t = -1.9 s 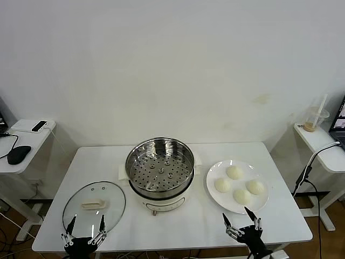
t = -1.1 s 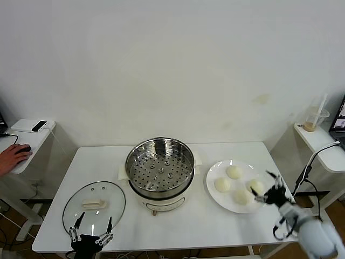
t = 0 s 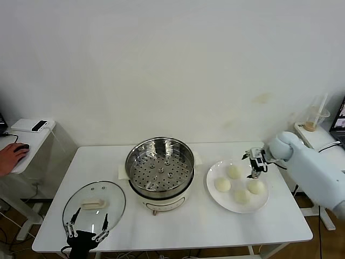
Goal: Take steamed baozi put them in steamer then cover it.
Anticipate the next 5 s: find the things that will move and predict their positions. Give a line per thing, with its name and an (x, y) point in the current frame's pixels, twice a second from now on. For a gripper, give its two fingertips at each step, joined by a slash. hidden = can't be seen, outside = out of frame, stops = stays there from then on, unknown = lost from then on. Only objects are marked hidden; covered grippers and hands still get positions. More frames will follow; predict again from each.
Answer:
white baozi: (234, 172) (234, 172) (234, 172) (234, 166) (228, 145) (199, 129) (169, 141) (161, 152) (160, 153) stops
robot's left gripper: (80, 209)/(107, 214) (79, 209)/(105, 215) (79, 209)/(105, 215) (77, 209)/(103, 214) (80, 209)/(106, 214) (77, 211)/(103, 216) (71, 210)/(98, 214) (68, 209)/(95, 213) (68, 207)/(95, 211) (67, 205)/(95, 209) (67, 200)/(95, 205)
robot's right gripper: (242, 161)/(246, 178) (235, 163)/(239, 180) (234, 166)/(237, 178) (236, 158)/(239, 169) (220, 129)/(224, 142) (182, 123)/(188, 137) (161, 142)/(171, 152) (154, 149)/(167, 155) (151, 150)/(167, 156) (157, 135)/(173, 147) (203, 130)/(213, 149)

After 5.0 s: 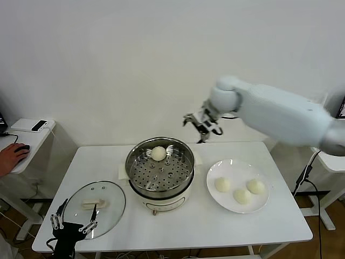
white baozi: (223, 185) (223, 185) (223, 185) (223, 185) (223, 172) (223, 160) (223, 148) (196, 153) (169, 158) (142, 163) (142, 164)
robot's left gripper: (67, 200)/(95, 205) (65, 198)/(93, 203) (63, 200)/(91, 205) (60, 201)/(88, 205) (61, 201)/(89, 205) (61, 199)/(89, 204) (64, 196)/(92, 201) (62, 195)/(90, 200) (59, 196)/(88, 199) stops
robot's right gripper: (203, 130)/(213, 149) (233, 158)/(241, 177) (230, 174)/(237, 192) (223, 175)/(228, 192) (222, 178)/(225, 191) (225, 166)/(228, 178) (217, 135)/(220, 149) (175, 137)/(177, 151) (149, 148)/(150, 162) (144, 157)/(144, 171) (153, 146)/(156, 165)

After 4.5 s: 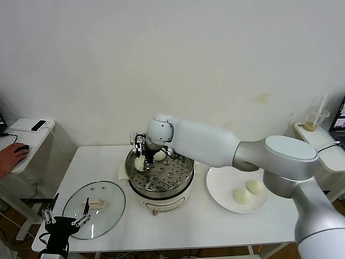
white baozi: (242, 196) (242, 196) (242, 196) (242, 196) (242, 196) (242, 196) (242, 195) (241, 178) (218, 139) (174, 149) (158, 170)
robot's left gripper: (59, 194)/(88, 198) (59, 194)/(88, 198) (64, 192)/(93, 197) (67, 194)/(96, 199) (67, 196)/(95, 201) (65, 197)/(94, 202) (65, 197)/(93, 201) (65, 196)/(94, 200) (63, 196)/(91, 201) (57, 197)/(87, 201) (55, 198)/(85, 201)
robot's right gripper: (144, 157)/(144, 171) (153, 146)/(156, 165) (200, 145)/(207, 164) (240, 169)/(248, 188) (249, 184)/(256, 204) (242, 188)/(248, 205) (241, 189)/(246, 202) (237, 164)/(242, 177) (207, 130)/(212, 143) (164, 146)/(172, 159) (153, 170)/(164, 180)

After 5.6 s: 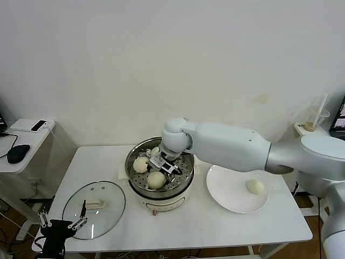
white baozi: (256, 187) (256, 187) (256, 187) (256, 187) (256, 187) (256, 187) (256, 186) (257, 179) (237, 152) (201, 141) (189, 150)
robot's left gripper: (55, 197)/(84, 201) (58, 196)/(88, 200) (67, 195)/(95, 200) (70, 196)/(98, 201) (68, 196)/(96, 201) (67, 197)/(95, 202) (67, 197)/(95, 202) (67, 197)/(95, 202) (68, 195)/(96, 200) (67, 194)/(95, 199) (63, 194)/(92, 199)
robot's right gripper: (149, 170)/(165, 184) (173, 147)/(186, 164) (228, 151)/(237, 171) (257, 172)/(264, 192) (261, 177)/(266, 196) (254, 178)/(258, 195) (255, 180)/(258, 193) (255, 170)/(258, 183) (232, 143)/(235, 157) (196, 136)/(200, 150) (172, 147)/(174, 162)

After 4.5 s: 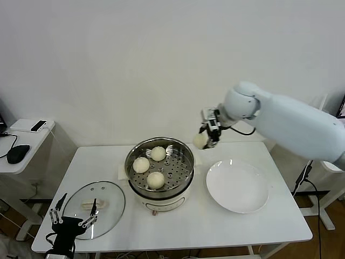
white baozi: (201, 141) (189, 150) (178, 159) (173, 163) stops
robot's left gripper: (67, 194)/(95, 199) (63, 194)/(92, 199) (61, 194)/(91, 198) (61, 194)/(91, 198) (63, 192)/(92, 197) (67, 191)/(96, 195) (69, 188)/(97, 193) (69, 186)/(93, 196) (82, 190)/(94, 204) (89, 196)/(95, 211) (90, 196)/(93, 211)
robot's right gripper: (196, 136)/(200, 150) (172, 147)/(174, 162) (173, 154)/(175, 168) (173, 155)/(176, 172) (172, 144)/(174, 164) (173, 130)/(167, 152) (204, 124)/(186, 140) (254, 154)/(232, 160) (271, 180)/(249, 182) (271, 187)/(249, 189) (270, 190)/(247, 191)

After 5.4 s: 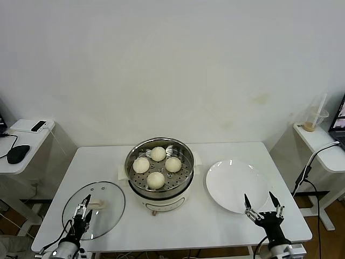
glass lid with cream handle: (94, 210) (94, 210) (94, 210) (93, 210) (88, 210) (72, 201) (77, 189) (97, 178) (117, 169) (137, 165) (152, 162)
robot's left gripper: (90, 195)/(92, 210) (89, 190)/(91, 205) (88, 185)/(90, 200) (88, 190)/(90, 196) (86, 193)/(87, 195) (72, 184)/(73, 185) (58, 168)/(59, 169) (82, 152)/(83, 154) (112, 149)/(113, 150) (135, 145)/(136, 147) (148, 140)/(149, 142)
robot's right gripper: (269, 192)/(246, 194) (268, 194)/(245, 196) (268, 195)/(245, 196) (267, 195)/(244, 196) (263, 194)/(240, 197) (261, 193)/(239, 196) (260, 193)/(237, 197) (251, 193)/(229, 198) (241, 194)/(219, 201) (235, 197)/(214, 205) (233, 200)/(212, 207)

